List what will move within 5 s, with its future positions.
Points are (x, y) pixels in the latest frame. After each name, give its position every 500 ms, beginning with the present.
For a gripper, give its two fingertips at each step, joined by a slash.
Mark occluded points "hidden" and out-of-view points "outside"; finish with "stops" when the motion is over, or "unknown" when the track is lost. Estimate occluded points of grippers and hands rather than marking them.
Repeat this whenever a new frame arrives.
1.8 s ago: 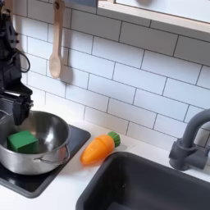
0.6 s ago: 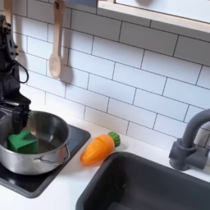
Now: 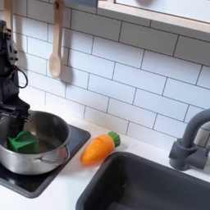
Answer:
steel pot: (33, 142) (32, 142) (28, 140) (16, 133) (7, 129) (3, 127) stops
green block: (23, 144) (23, 144) (19, 141) (7, 135) (3, 130) (1, 129) stops
gripper: outside/(17, 130) (3, 129)/(6, 130) outside outside outside outside outside outside outside outside outside

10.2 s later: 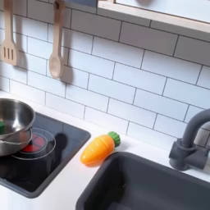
steel pot: (1, 127) (3, 127) (8, 128) (13, 129) (18, 130) (30, 129) (41, 128) (42, 127) stops
green block: (1, 128) (1, 128) (3, 129) (6, 130) (9, 131) (19, 131) (28, 131) (30, 131) stops
gripper: outside outside outside outside outside outside outside/(13, 121) outside/(18, 116) (10, 105)/(34, 113) (37, 114)/(58, 125) (58, 125)/(78, 138)

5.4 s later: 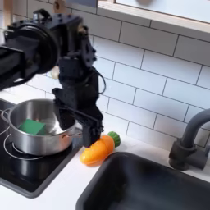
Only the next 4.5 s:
steel pot: (43, 127) (43, 127) (43, 127) (43, 127) (39, 124) (35, 122) (34, 121) (33, 122) (32, 121) (31, 121)
green block: (31, 130) (31, 130) (31, 130) (31, 130) (28, 127) (25, 125) (24, 125) (23, 125) (21, 124) (21, 124)
gripper: (74, 126)/(94, 140) (84, 128)/(104, 142) (83, 131)/(103, 144) (83, 135)/(102, 149) (74, 138)/(92, 150) (71, 141)/(87, 153) (71, 142)/(87, 153) (71, 142)/(86, 154) (70, 141)/(84, 153) (63, 142)/(77, 155)

